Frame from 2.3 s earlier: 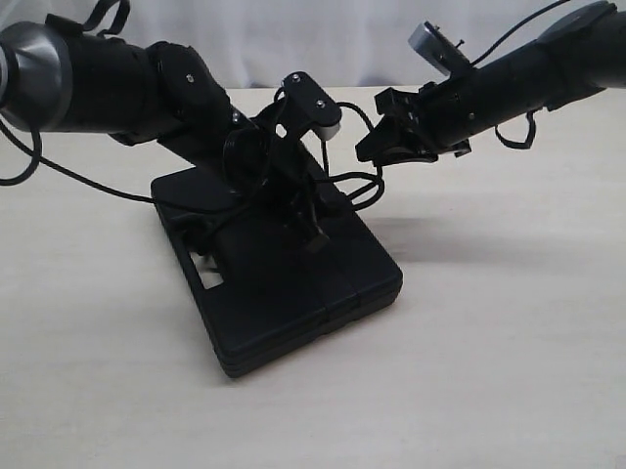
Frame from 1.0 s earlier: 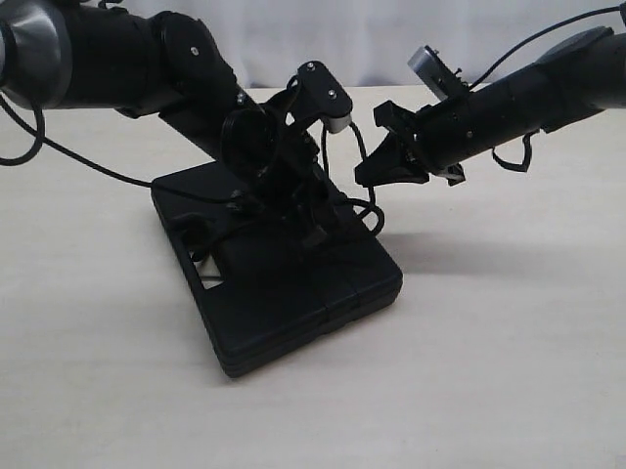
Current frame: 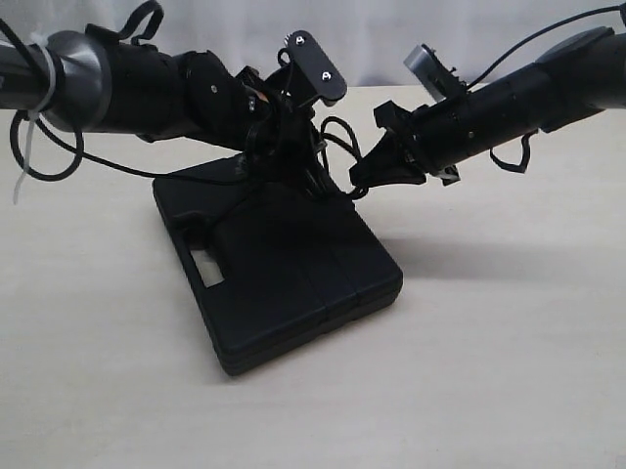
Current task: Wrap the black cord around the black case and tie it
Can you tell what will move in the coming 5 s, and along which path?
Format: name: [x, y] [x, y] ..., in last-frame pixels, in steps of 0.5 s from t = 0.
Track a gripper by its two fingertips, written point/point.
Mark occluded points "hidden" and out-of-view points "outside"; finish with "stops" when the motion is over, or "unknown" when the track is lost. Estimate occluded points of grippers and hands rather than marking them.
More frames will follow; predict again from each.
black plastic case: [276, 251] [276, 251] [276, 251] [276, 251] [276, 251] [276, 251] [276, 251] [276, 251] [276, 251] [262, 255] [237, 263]
black cord: [298, 179] [302, 184] [309, 215] [310, 223] [310, 223] [310, 220] [312, 217] [305, 197] [294, 169] [280, 156] [260, 159]
robot's left gripper: [325, 145]/[326, 147] [319, 149]/[333, 173] [300, 144]/[308, 188] [288, 223]/[291, 262] [311, 232]/[320, 269] [313, 220]/[325, 254] [311, 243]/[312, 245] [310, 184]/[310, 186] [277, 143]/[278, 144] [260, 7]/[261, 10] outside
robot's right gripper: [351, 180]/[354, 181] [348, 179]/[350, 181] [334, 191]/[337, 192] [335, 189]/[338, 190] [335, 189]/[338, 190] [336, 189]/[338, 191] [334, 180]/[351, 187] [354, 150]/[372, 167] [360, 133]/[385, 137] [390, 172]/[423, 166] [384, 170]/[417, 164]

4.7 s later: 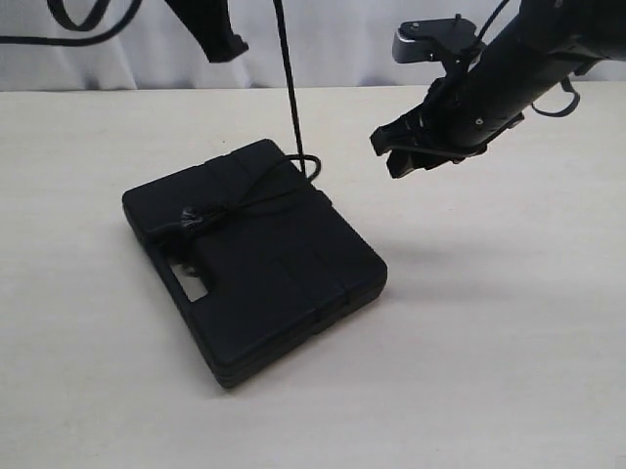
black plastic case: [253, 257] [239, 263] [244, 265] stops
black cord: [274, 156] [262, 157] [267, 160] [269, 164] [268, 166] [267, 168] [266, 170] [267, 172] [268, 172] [273, 172] [282, 172]
robot's left gripper: outside outside outside outside outside outside outside outside outside outside [280, 17]/[280, 20]
robot's right gripper: [388, 171]/[422, 165] [379, 167]/[412, 162] [324, 137]/[354, 138] [307, 159]/[333, 157] [295, 179]/[319, 174] [303, 187]/[327, 176] [262, 173]/[286, 159] [273, 194]/[298, 178] [277, 156]/[304, 136] [283, 134]/[300, 120] [312, 138]/[315, 135]

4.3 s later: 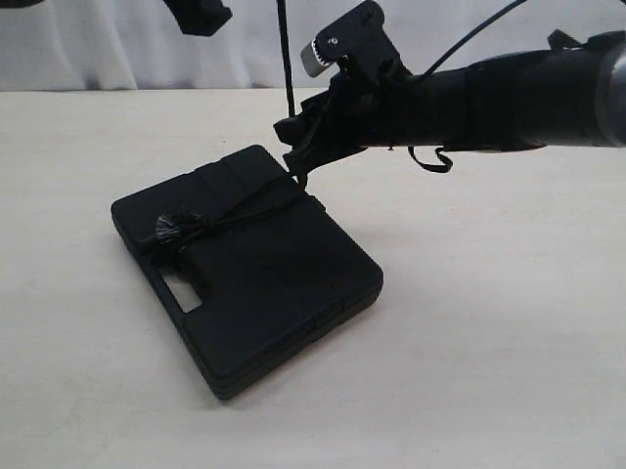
black plastic case: [246, 266] [247, 265] [248, 264] [249, 264] [298, 259] [293, 256] [295, 257] [295, 256] [303, 252] [311, 248] [317, 244]
black cord: [269, 172] [278, 172] [287, 171] [296, 171] [364, 151] [359, 145] [359, 147] [359, 149] [371, 158] [382, 168] [391, 176]
robot's left gripper: outside [278, 8]/[278, 11] outside/[271, 66] [224, 89]/[234, 165] [228, 125]/[243, 195] [257, 147]/[278, 190] [292, 165]/[292, 165] [306, 202]/[306, 202] [307, 207]/[307, 207] [308, 193]/[308, 193] [351, 241]/[351, 241]
robot's right gripper: [276, 134]/[303, 114] [293, 145]/[296, 142] [339, 140]/[343, 138] [372, 143]/[376, 143] [365, 113]/[366, 114] [364, 109]/[366, 110] [356, 113]/[358, 114] [357, 114]/[358, 115] [441, 145]/[444, 146] [453, 162]/[456, 162] [456, 160]/[459, 161]

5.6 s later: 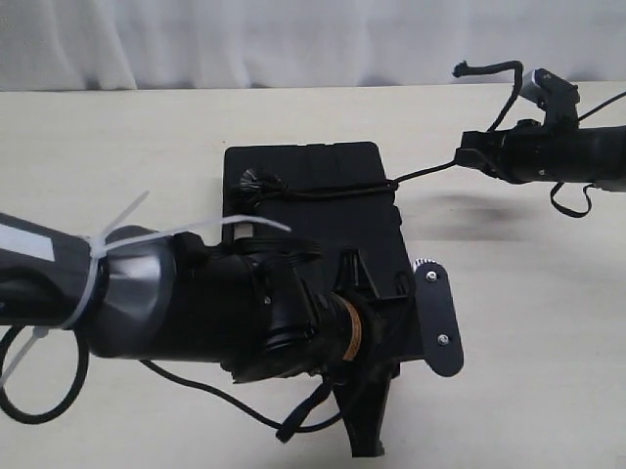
black plastic case: [317, 244] [311, 233] [312, 232] [316, 227] [322, 220] stops
black cord: [391, 176] [391, 166] [394, 151] [402, 162] [418, 166] [429, 172] [433, 189] [426, 205] [430, 202] [437, 194] [430, 180]
robot's left gripper: [397, 363]/[397, 363] [350, 320]/[350, 320] [348, 320]/[348, 320] [349, 318]/[349, 318] [349, 318]/[349, 318] [349, 318]/[349, 318] [354, 314]/[354, 314] [359, 310]/[359, 310] stops
robot's right gripper: [456, 159]/[459, 160] [457, 159]/[460, 160] [431, 106]/[433, 107] [477, 151]/[480, 151] [474, 159]/[501, 167] [510, 154]/[543, 162] [573, 130]/[613, 133] [544, 152]/[580, 160] [491, 239]/[520, 246] [532, 222]/[536, 222] [564, 193]/[568, 188]

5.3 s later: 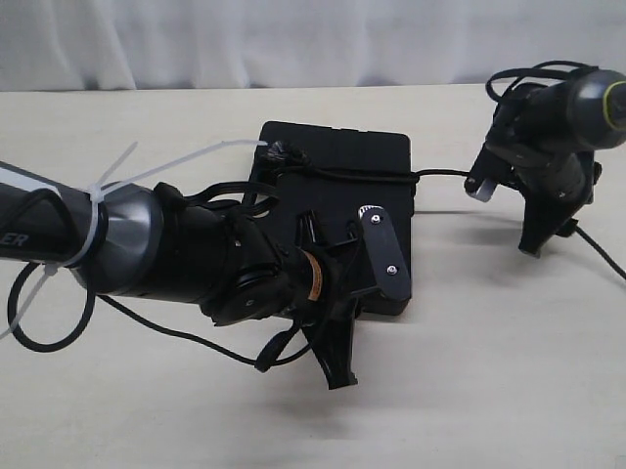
robot's left gripper: [361, 309]/[361, 309] [361, 309]/[361, 309] [361, 309]/[361, 309] [360, 293]/[360, 293] [353, 258]/[353, 258] [299, 175]/[299, 175] [89, 85]/[89, 85] outside outside outside outside
robot's right gripper: [564, 233]/[583, 199] [584, 221]/[606, 189] [614, 186]/outside [587, 188]/[590, 185] [514, 103]/[518, 101] [491, 4]/[495, 3] outside outside outside stops

